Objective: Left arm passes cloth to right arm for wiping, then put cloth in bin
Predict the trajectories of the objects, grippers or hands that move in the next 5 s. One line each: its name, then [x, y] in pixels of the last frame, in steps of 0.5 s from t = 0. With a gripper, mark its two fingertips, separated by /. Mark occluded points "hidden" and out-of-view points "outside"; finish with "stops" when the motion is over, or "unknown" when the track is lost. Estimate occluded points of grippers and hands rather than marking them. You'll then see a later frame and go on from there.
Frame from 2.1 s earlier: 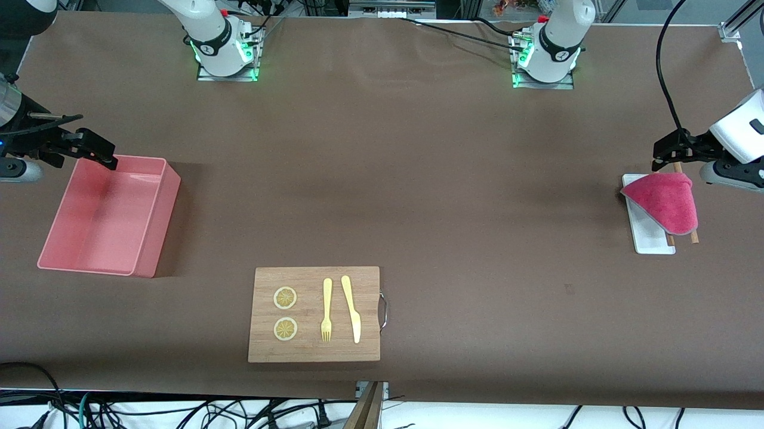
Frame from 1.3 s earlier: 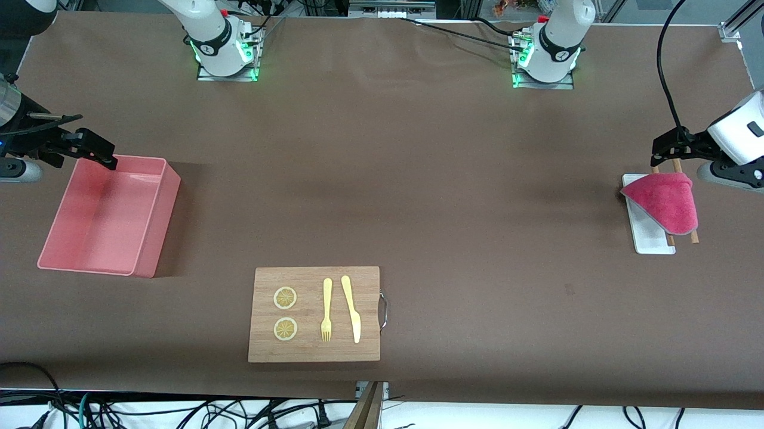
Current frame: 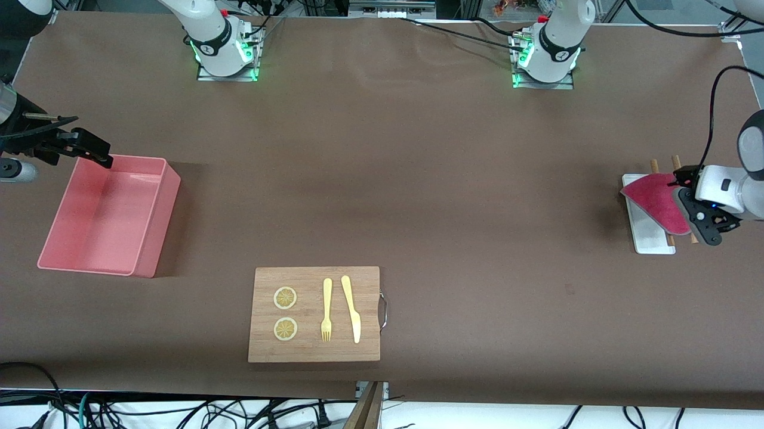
pink cloth: [666, 200] [666, 200] [666, 200] [665, 200] [658, 201] [611, 209] [526, 215] [440, 207] [352, 189] stops
robot's left gripper: [673, 186]/[693, 219] [673, 209]/[689, 243] [674, 215]/[684, 240] [673, 223]/[677, 233] [678, 225]/[678, 225] [644, 195]/[644, 195] [551, 171]/[552, 171] [445, 167]/[445, 167] [344, 147]/[344, 147] [329, 144]/[330, 144] [329, 143]/[330, 144]
robot's right gripper: [59, 161]/[108, 164] [62, 159]/[111, 162] [79, 148]/[127, 149] [98, 153]/[144, 148] [112, 164]/[151, 147] [145, 183]/[164, 151] [202, 200]/[199, 164] [245, 205]/[235, 170] [302, 221]/[295, 184] [330, 221]/[324, 182] [344, 214]/[338, 176]

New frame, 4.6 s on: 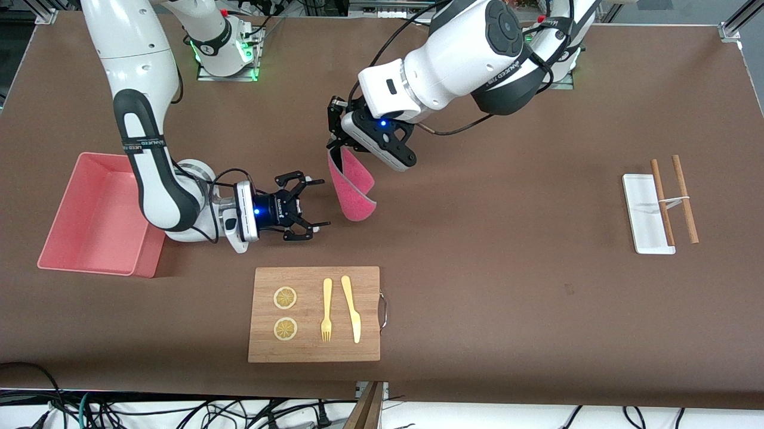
pink cloth: [351, 186] [349, 186] [353, 184] [357, 182] [324, 193] [269, 197] [219, 187] [203, 182] [198, 186] [193, 190] [197, 195]
robot's left gripper: [329, 144]/[330, 144] [329, 143]/[330, 144] [329, 144]/[330, 145] [331, 146]/[332, 146] [336, 145]/[347, 154] [404, 142]/[443, 163] [513, 175]/[556, 190] [610, 182]/[661, 189] [629, 170]/[676, 173] [629, 152]/[676, 156] [629, 151]/[677, 157]
robot's right gripper: [331, 220]/[326, 182] [351, 212]/[344, 174] [371, 202]/[367, 174] [369, 193]/[369, 189] [346, 207]/[346, 206] [284, 209]/[284, 208] [235, 200]/[235, 199] [210, 187]/[210, 186] [197, 175]/[197, 174] [185, 171]/[186, 171] [196, 186]/[198, 186]

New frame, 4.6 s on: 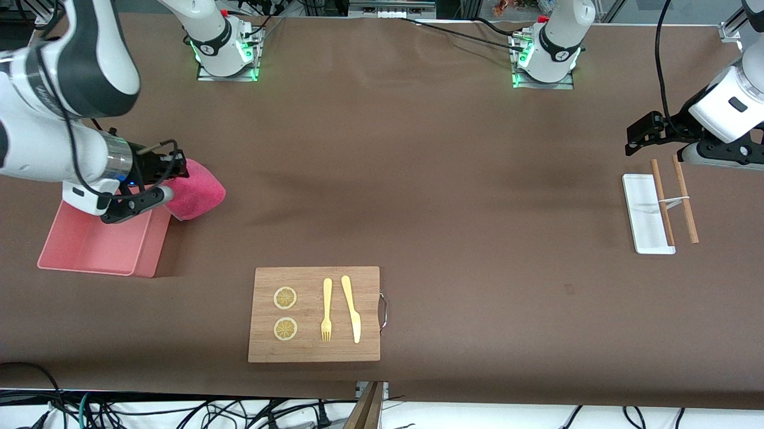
pink cloth: [192, 191] [198, 196] [205, 201] [210, 206] [208, 208] [212, 213] [237, 220] [285, 217] [339, 202] [337, 199] [298, 207]
robot's right gripper: [184, 174]/[185, 174] [202, 189]/[203, 189] [208, 196]/[209, 196] [206, 197]/[207, 197] [195, 199]/[196, 199] [208, 212]/[209, 212] [247, 217]/[248, 217] [297, 210]/[297, 210] [352, 199]/[352, 199] [334, 198]/[335, 198] [290, 207]/[291, 207]

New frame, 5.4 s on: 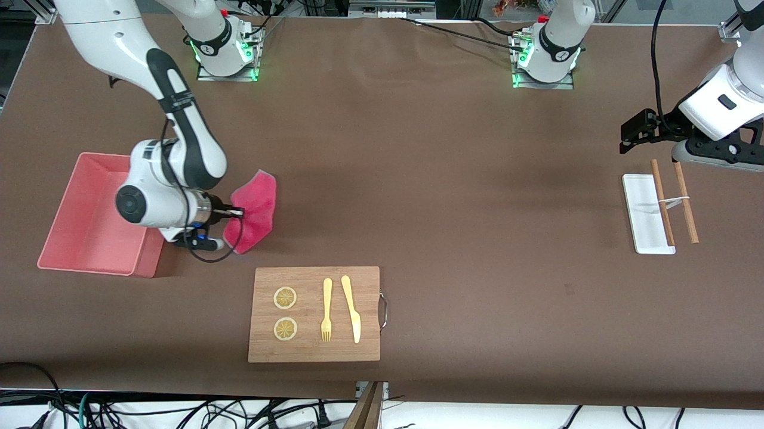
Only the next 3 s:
pink cloth: [251, 211] [203, 211] [162, 203] [123, 191] [108, 190] [120, 199] [132, 208]
robot's right gripper: [237, 212]/[238, 212] [194, 213]/[195, 213] [157, 199]/[158, 199] [106, 179]/[108, 179] [91, 177]/[102, 176] [78, 179]/[118, 176] [89, 145]/[132, 143]

